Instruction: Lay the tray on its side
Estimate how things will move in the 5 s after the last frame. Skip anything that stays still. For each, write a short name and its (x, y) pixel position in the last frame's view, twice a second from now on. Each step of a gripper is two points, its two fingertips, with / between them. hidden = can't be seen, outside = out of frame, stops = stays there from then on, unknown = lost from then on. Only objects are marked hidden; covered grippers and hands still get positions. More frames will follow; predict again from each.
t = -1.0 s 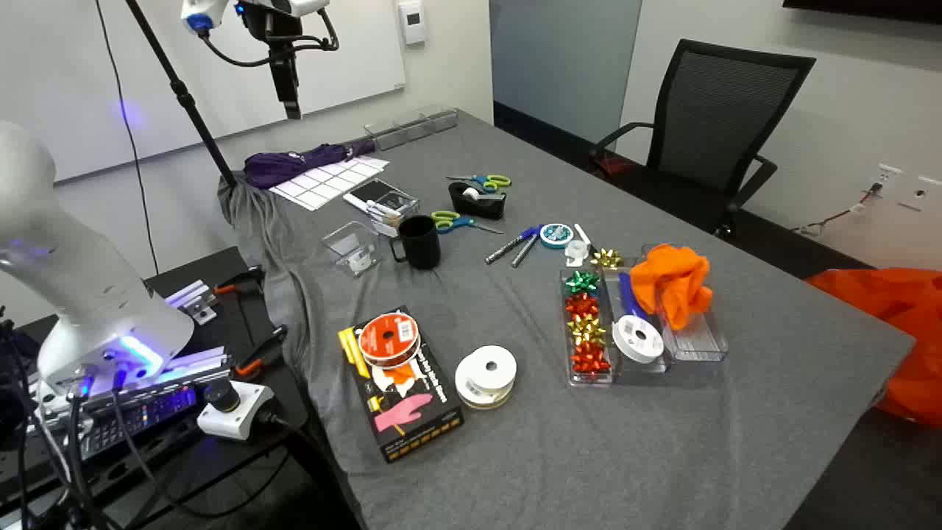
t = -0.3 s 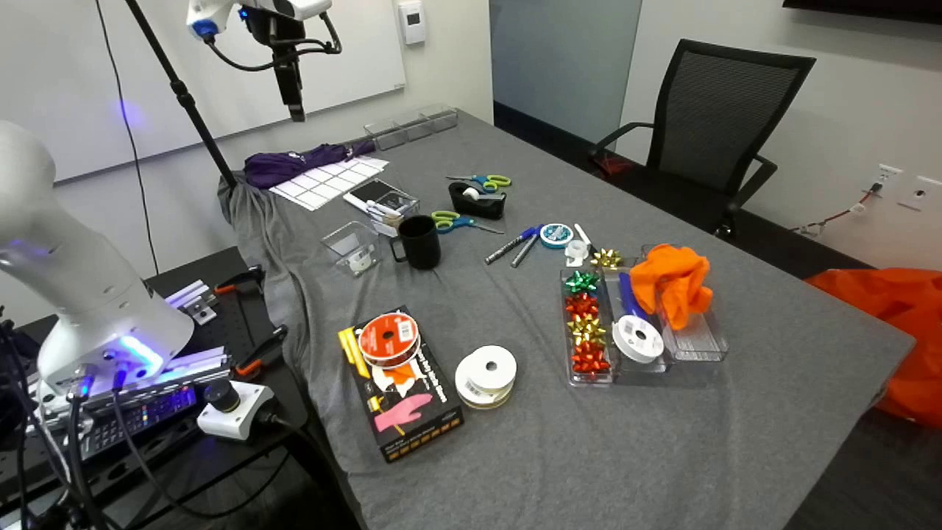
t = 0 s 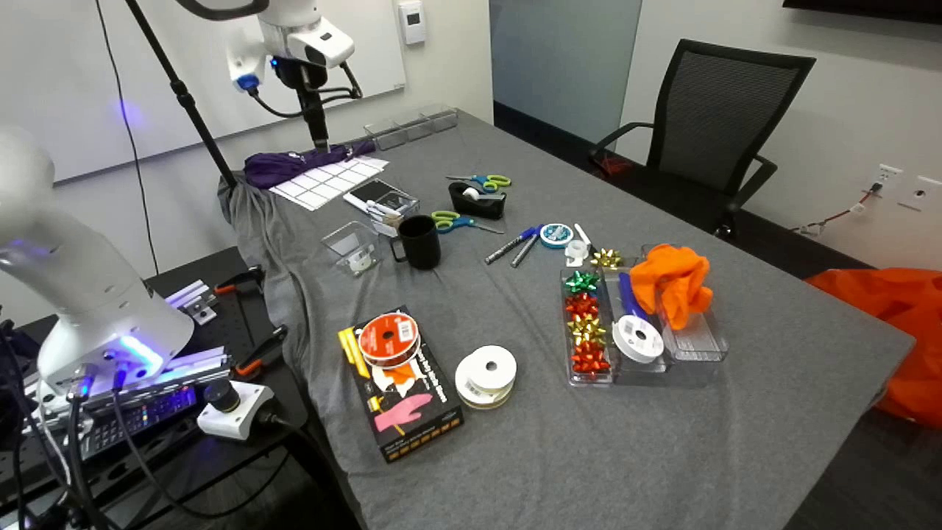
small clear plastic tray: (352, 249) (352, 249) (352, 249) (352, 249) (352, 249) (352, 249) (352, 249) (350, 249) (340, 244) (330, 231) (322, 203)
gripper: (325, 151)/(315, 124) (328, 190)/(312, 162) (334, 223)/(314, 200) (336, 233)/(313, 215) (340, 233)/(317, 215) (349, 230)/(329, 215) (348, 234)/(336, 226) (349, 230)/(347, 228) (347, 228)/(346, 228) (334, 213)/(333, 213) (326, 182)/(326, 181)

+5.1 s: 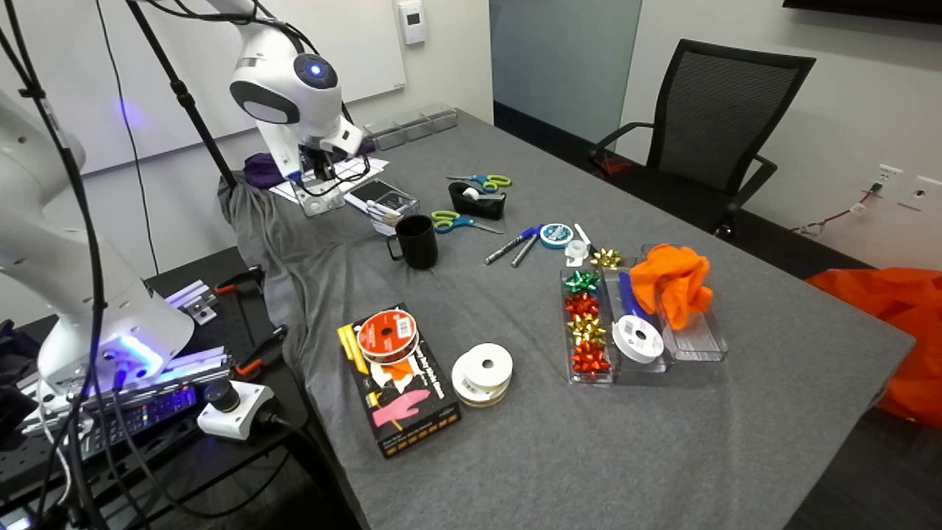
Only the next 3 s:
small clear plastic tray: (319, 196) (314, 202) (322, 212) (329, 225) (338, 240) stops
gripper: (321, 177)/(320, 176) (315, 180)/(314, 179) (321, 187)/(321, 186) (329, 198)/(329, 196) (337, 215)/(336, 213) (343, 232)/(334, 218) (351, 232)/(332, 206)

